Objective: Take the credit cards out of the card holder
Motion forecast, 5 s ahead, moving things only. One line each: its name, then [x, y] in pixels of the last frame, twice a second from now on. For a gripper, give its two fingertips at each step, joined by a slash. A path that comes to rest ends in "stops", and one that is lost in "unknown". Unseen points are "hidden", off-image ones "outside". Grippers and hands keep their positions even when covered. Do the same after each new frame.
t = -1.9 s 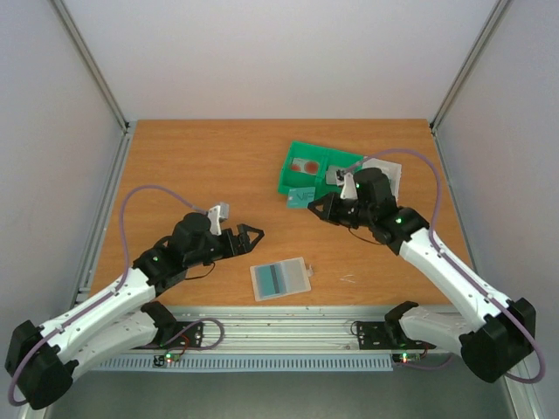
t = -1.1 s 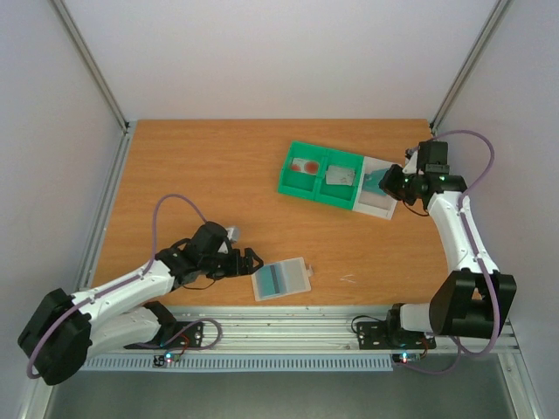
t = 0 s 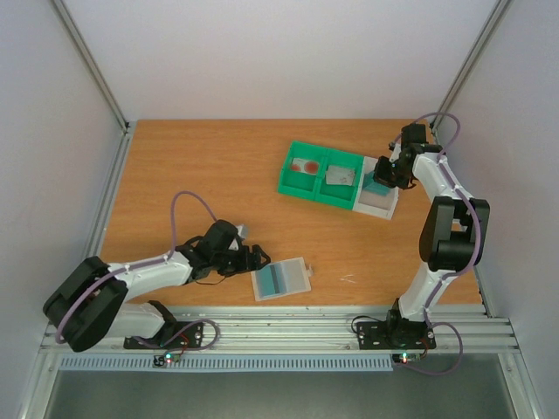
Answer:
translucent card holder: [280, 279] [281, 279] [281, 279] [281, 279] [281, 279] [281, 279] [281, 280] [279, 281] [275, 281] [273, 282] [270, 283]
robot's left gripper: [248, 265]/[270, 261] [250, 260]/[271, 257] [246, 256]/[267, 255] [242, 256]/[263, 255] [238, 257]/[260, 257] [244, 266]/[263, 264] [248, 273]/[264, 268] [243, 266]/[259, 262] stops
robot's right gripper: [375, 180]/[375, 180] [373, 180]/[373, 180] [376, 178]/[379, 178] [376, 176]/[382, 176] [367, 178]/[376, 179] [326, 215]/[333, 213] [291, 253]/[297, 251] [275, 276]/[281, 273] [266, 277]/[271, 275] [270, 281]/[275, 280] [271, 283]/[271, 283]

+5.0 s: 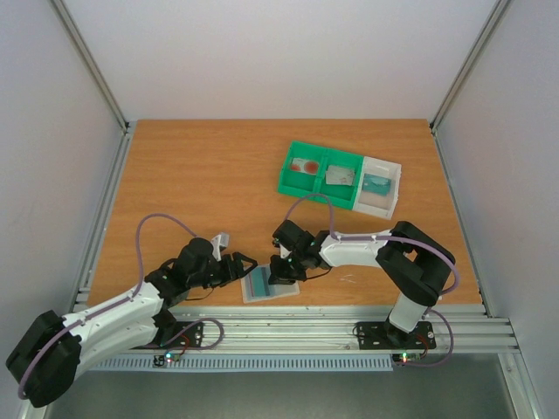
teal credit card: [261, 282] [259, 283] [259, 283] [259, 283] [261, 282] [261, 282] [265, 281] [271, 280] stops
robot's left gripper: [243, 269]/[256, 264] [246, 270]/[258, 265] [247, 273]/[258, 268] [251, 272]/[258, 268] [253, 271]/[259, 268] [254, 272]/[261, 268] [258, 269]/[265, 265] [266, 268]/[272, 264] [263, 267]/[270, 264] [257, 272]/[263, 268] [255, 274]/[263, 271]
robot's right gripper: [270, 284]/[270, 284] [268, 284]/[268, 284] [267, 284]/[267, 284] [265, 284]/[265, 284] [263, 284]/[264, 283] [265, 279]/[267, 279] [282, 270]/[286, 269] [291, 273]/[295, 272] [287, 274]/[290, 273] [279, 278]/[282, 277] [278, 281]/[281, 279]

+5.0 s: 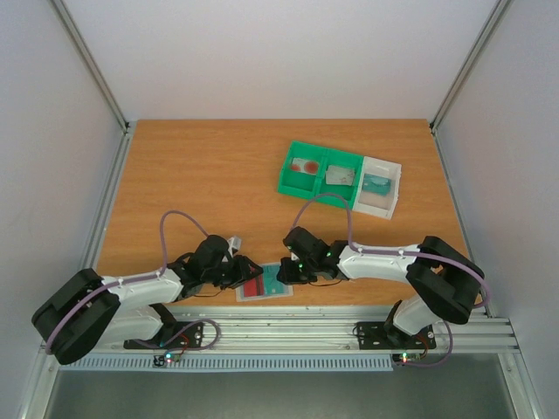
teal credit card: [273, 280] [273, 280] [272, 280] [268, 279] [255, 275] [248, 283] [247, 296] [252, 300] [256, 291] [287, 228] [331, 197]
robot's left gripper: [255, 274]/[263, 271] [259, 274]/[266, 270] [264, 272]/[267, 270] [263, 270]/[263, 270] [252, 268]/[252, 268] [241, 269]/[241, 269] [241, 289]/[241, 289] [249, 290]/[249, 290] [243, 278]/[249, 286] [225, 257]/[246, 266] [222, 263]/[248, 267]
robot's right gripper: [278, 280]/[281, 278] [279, 281]/[281, 280] [278, 281]/[280, 280] [279, 280]/[280, 280] [280, 280]/[283, 278] [276, 273]/[279, 267] [274, 289]/[274, 279] [267, 295]/[267, 291] [267, 289]/[267, 289] [299, 228]/[299, 228] [342, 195]/[342, 195]

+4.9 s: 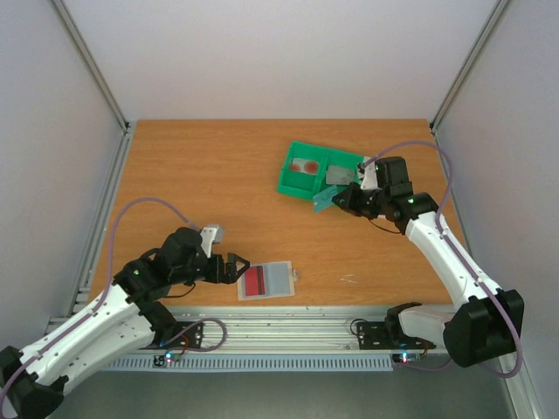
teal credit card: [326, 198] [364, 187] [375, 183] [375, 183] [375, 184] [376, 184] [376, 184] [376, 184] hidden hidden [376, 184]
robot's left gripper: [223, 261]/[248, 265] [220, 264]/[247, 267] [220, 268]/[248, 270] [220, 268]/[248, 270] [221, 268]/[249, 270] [222, 268]/[249, 270] [222, 268]/[249, 269] [227, 269]/[252, 270] [227, 272]/[248, 271] [236, 274]/[249, 272] [243, 273]/[243, 273]
robot's right gripper: [333, 200]/[333, 200] [373, 180]/[373, 180] [371, 181]/[371, 181] [368, 181]/[368, 181] [373, 180]/[373, 180] [375, 177]/[376, 177] [376, 179]/[380, 179] [377, 180]/[385, 180] [366, 188]/[375, 189] [328, 217]/[337, 217] [294, 244]/[300, 241]

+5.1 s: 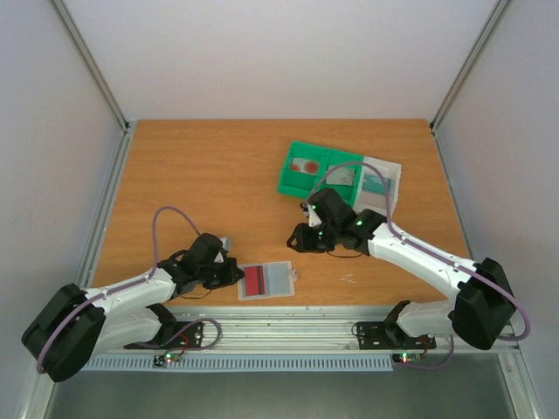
red and white credit card: [254, 281] [254, 281] [254, 281] [254, 281] [253, 281] [255, 280] [258, 280] [268, 277] [272, 267] [278, 261] [280, 257]
robot's left gripper: [243, 274]/[243, 274] [244, 275]/[244, 275] [244, 275]/[244, 275] [243, 276]/[243, 276] [242, 276]/[242, 276] [239, 276]/[241, 276] [239, 276]/[241, 276] [236, 275]/[243, 273] [238, 266]/[246, 265] [247, 261]/[255, 262] [258, 255]/[267, 264]
robot's right gripper: [288, 247]/[295, 244] [270, 265]/[274, 262] [265, 273]/[267, 272] [263, 274]/[264, 273] [259, 274]/[260, 273] [260, 273]/[260, 273] [265, 271]/[265, 271] [271, 266]/[271, 266] [277, 261]/[277, 261] [285, 255]/[285, 255] [290, 248]/[290, 248]

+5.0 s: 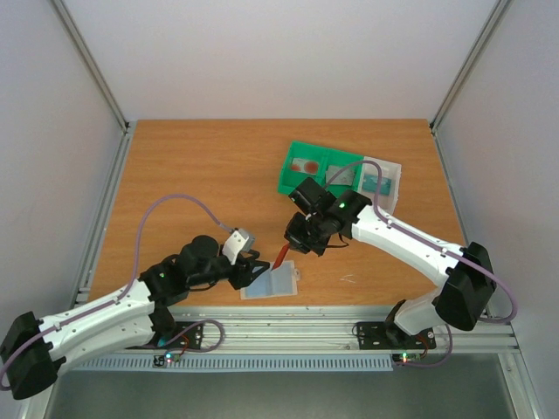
red and white credit card: [280, 257] [280, 257] [278, 257] [276, 259] [274, 258] [277, 255] [283, 257] [286, 261] [291, 261] [290, 258] [283, 241]
robot's left gripper: [259, 254]/[268, 265] [267, 253]/[276, 266] [270, 254]/[278, 267] [271, 258]/[271, 258] [266, 256]/[266, 256] [265, 255]/[265, 255] [269, 256]/[269, 256] [271, 259]/[271, 259] [275, 259]/[275, 259] [259, 254]/[265, 254] [252, 252]/[268, 253]
robot's right gripper: [290, 248]/[290, 248] [290, 249]/[290, 249] [287, 248]/[287, 248] [286, 248]/[286, 248] [286, 251]/[295, 251] [300, 264]/[310, 255] [303, 268]/[310, 259] [304, 269]/[308, 263] [307, 266]/[307, 266] [305, 262]/[305, 262] [296, 246]/[296, 246]

